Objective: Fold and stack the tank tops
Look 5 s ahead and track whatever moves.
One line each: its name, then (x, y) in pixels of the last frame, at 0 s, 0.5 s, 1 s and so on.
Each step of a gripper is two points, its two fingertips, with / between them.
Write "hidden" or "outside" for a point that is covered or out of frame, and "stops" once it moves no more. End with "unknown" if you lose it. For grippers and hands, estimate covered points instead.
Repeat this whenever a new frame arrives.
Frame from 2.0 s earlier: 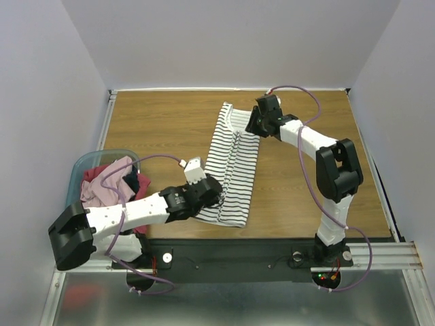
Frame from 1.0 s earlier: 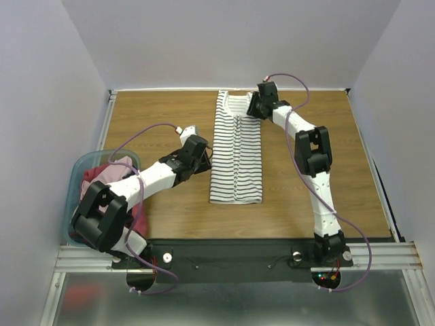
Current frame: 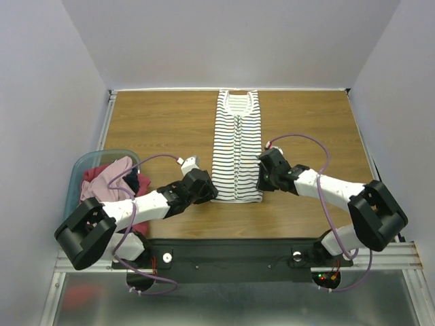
robot's left gripper: (207, 193)/(218, 190) (206, 196)/(216, 192) (205, 197)/(215, 194) (212, 196)/(218, 194) (218, 197)/(220, 197) (212, 202)/(223, 198) (217, 200)/(226, 196) (221, 200)/(223, 198) (216, 202)/(225, 198) (217, 202)/(222, 200) (222, 200)/(222, 200)
robot's right gripper: (258, 185)/(259, 185) (260, 197)/(261, 197) (259, 193)/(264, 194) (265, 202)/(272, 204) (264, 202)/(272, 204) (265, 200)/(273, 202) (267, 200)/(275, 202) (266, 198)/(274, 200) (266, 196)/(274, 199) (267, 198)/(273, 200) (268, 198)/(270, 198)

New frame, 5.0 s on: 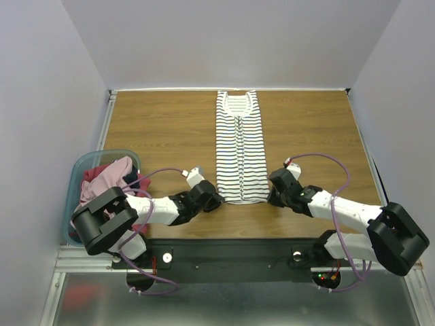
black-and-white striped tank top: (241, 150) (237, 159) (233, 173) (231, 169) (229, 160) (228, 151) (228, 147) (228, 145) stops
robot's left gripper: (222, 200)/(222, 200) (224, 215)/(224, 215) (220, 235)/(220, 235) (212, 208)/(212, 208) (210, 176)/(210, 176) (206, 157)/(206, 157) (206, 151)/(206, 151) (207, 144)/(210, 143) (198, 129)/(206, 126) (211, 143)/(211, 143) (211, 143)/(212, 142)
robot's right gripper: (268, 198)/(270, 198) (268, 200)/(268, 200) (271, 211)/(271, 211) (261, 190)/(261, 190) (253, 165)/(253, 165) (252, 146)/(252, 146) (248, 141)/(248, 141) (250, 142)/(252, 142) (247, 136)/(255, 138) (235, 145)/(240, 146) (241, 141)/(247, 142)

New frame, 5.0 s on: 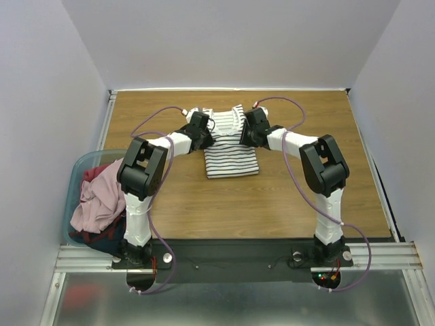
black-and-white striped tank top: (229, 143) (230, 157) (240, 183) (240, 183) (241, 183) (241, 183) (241, 183) (238, 184) (237, 185) (237, 185) (237, 192)
robot's left gripper: (211, 143)/(212, 142) (210, 155)/(211, 154) (208, 178)/(212, 176) (197, 208)/(206, 203) (197, 216)/(206, 211) (197, 211)/(207, 205) (204, 208)/(212, 204) (203, 211)/(207, 209) (199, 215)/(205, 212) (206, 212)/(208, 211) (203, 214)/(203, 214)
robot's right gripper: (241, 141)/(247, 142) (244, 159)/(250, 160) (253, 186)/(262, 188) (256, 205)/(264, 206) (256, 229)/(265, 230) (256, 224)/(265, 226) (253, 224)/(260, 226) (253, 225)/(255, 226) (255, 226)/(255, 226) (255, 226)/(256, 226) (247, 229)/(247, 229)

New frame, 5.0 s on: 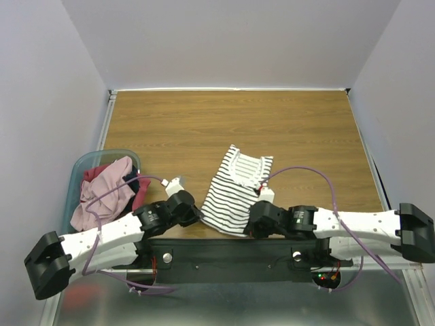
black-and-white striped tank top: (237, 193) (233, 193) (231, 181) (246, 169) (239, 172) (218, 183) (204, 186) (205, 184) (213, 185) (216, 185) (208, 183)
robot's left gripper: (202, 214)/(202, 214) (203, 189)/(203, 189) (212, 162)/(212, 162) (235, 138)/(235, 138) (229, 142)/(229, 142) (202, 153)/(202, 153) (178, 149)/(178, 149) (184, 143)/(184, 143) (206, 144)/(206, 144) (217, 149)/(217, 149) (182, 144)/(182, 144)
robot's right gripper: (245, 231)/(245, 231) (229, 221)/(229, 221) (243, 192)/(243, 192) (264, 171)/(264, 171) (259, 178)/(259, 178) (212, 200)/(212, 200) (178, 200)/(178, 200) (176, 195)/(176, 195) (194, 196)/(194, 196) (208, 199)/(208, 199) (182, 197)/(182, 197)

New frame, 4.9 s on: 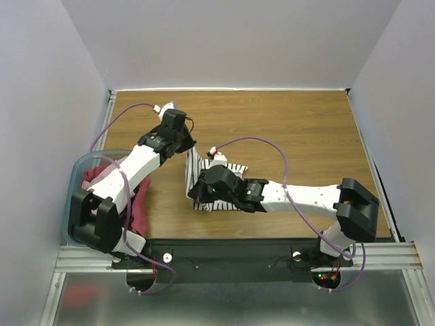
black-and-white striped tank top: (213, 183) (192, 182) (194, 182) (208, 180) (229, 174) (231, 173) (233, 172) (236, 172) (238, 172) stops
robot's left gripper: (192, 142)/(192, 142) (164, 145)/(164, 145) (179, 144)/(179, 144) (212, 148)/(212, 148) (236, 142)/(242, 140) (220, 131)/(230, 127) (205, 157)/(213, 153) (205, 165)/(213, 161) (212, 171)/(221, 167) stops
robot's right gripper: (188, 196)/(188, 196) (172, 196)/(172, 196) (178, 198)/(178, 198) (213, 198)/(213, 198) (235, 203)/(244, 207) (243, 169)/(258, 173) (240, 148)/(254, 149) (249, 152)/(250, 152) (261, 159)/(266, 160) (255, 157)/(260, 158) (257, 180)/(260, 180)

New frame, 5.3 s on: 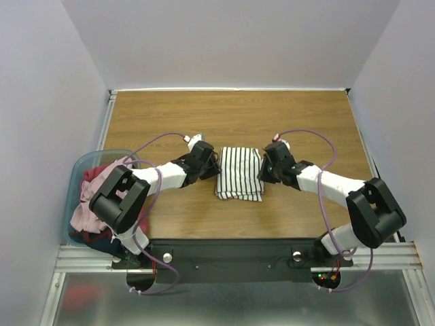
black-and-white striped tank top: (240, 174) (240, 174) (241, 174) (245, 174) (249, 175) (250, 171) (255, 161) (290, 138) (326, 115) stops
robot's left gripper: (213, 172)/(221, 168) (230, 168)/(238, 167) (231, 183)/(235, 182) (236, 184)/(240, 183) (239, 185)/(244, 183) (223, 157)/(231, 154) (192, 158)/(200, 155) (190, 159)/(199, 157) (192, 158)/(201, 157) (188, 156)/(199, 155) (160, 159)/(170, 152)
robot's right gripper: (258, 176)/(260, 176) (255, 154)/(260, 155) (259, 153)/(264, 153) (264, 153)/(264, 153) (268, 151)/(278, 155) (245, 159)/(257, 162) (244, 158)/(257, 162) (285, 122)/(299, 127) (316, 110)/(333, 116) (317, 110)/(336, 116) (263, 115)/(285, 119)

